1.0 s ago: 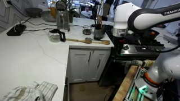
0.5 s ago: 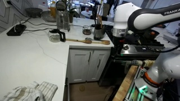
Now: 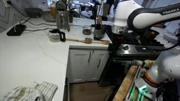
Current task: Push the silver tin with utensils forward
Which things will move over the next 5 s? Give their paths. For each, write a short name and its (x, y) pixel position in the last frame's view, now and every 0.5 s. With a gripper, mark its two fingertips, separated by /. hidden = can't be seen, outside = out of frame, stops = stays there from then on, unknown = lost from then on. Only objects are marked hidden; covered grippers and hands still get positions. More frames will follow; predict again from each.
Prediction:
silver tin with utensils: (99, 32) (99, 32) (99, 32) (99, 32) (99, 32) (99, 32) (99, 32) (98, 32) (98, 32) (97, 31) (96, 30)
gripper: (116, 51)/(111, 55) (111, 40)/(105, 43) (109, 37)/(103, 37) (110, 38)/(104, 39) (109, 38)/(103, 39) (108, 37)/(102, 38) (107, 38)/(101, 39) (104, 38)/(99, 39) (102, 38)/(97, 39) (101, 38)/(95, 38) (100, 37)/(94, 37)

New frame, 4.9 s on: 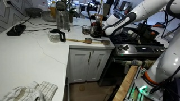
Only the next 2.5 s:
gripper: (100, 37)/(94, 37) (99, 36)/(94, 35) (99, 36)/(93, 36) (101, 36)/(95, 36) (105, 36)/(98, 37) (115, 38)/(109, 39)

